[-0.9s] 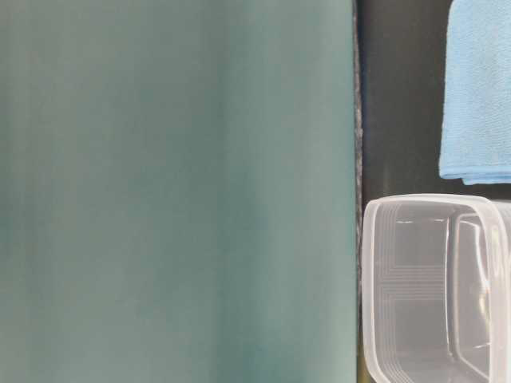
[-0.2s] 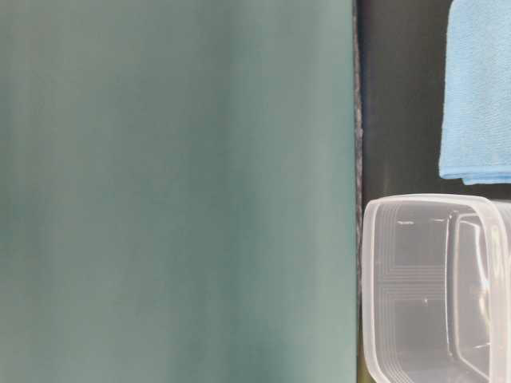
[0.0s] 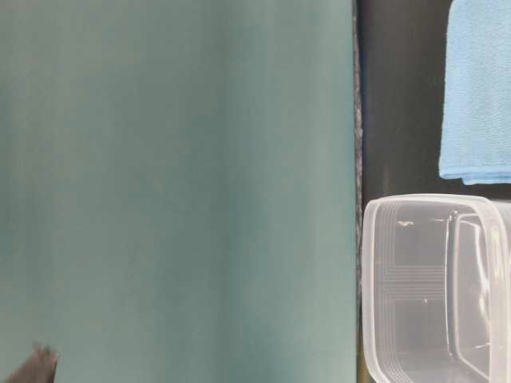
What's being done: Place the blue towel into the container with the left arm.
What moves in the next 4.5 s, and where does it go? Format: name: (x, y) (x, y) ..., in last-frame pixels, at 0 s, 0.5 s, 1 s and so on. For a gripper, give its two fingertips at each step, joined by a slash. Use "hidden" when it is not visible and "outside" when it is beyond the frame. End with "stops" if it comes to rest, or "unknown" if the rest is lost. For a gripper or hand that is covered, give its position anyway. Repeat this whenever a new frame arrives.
blue towel: (479, 89) (479, 89) (479, 89) (479, 89) (479, 89) (483, 86) (365, 118) (292, 213) (339, 294) (385, 305)
black and white robot gripper: (39, 346)/(54, 351) (105, 236)/(118, 247) (216, 142)/(226, 157) (400, 77)/(404, 90) (496, 49)/(497, 73) (506, 53)/(506, 72) (353, 108)/(353, 117) (258, 219)/(260, 228) (273, 290)/(281, 303) (267, 282)/(283, 298)

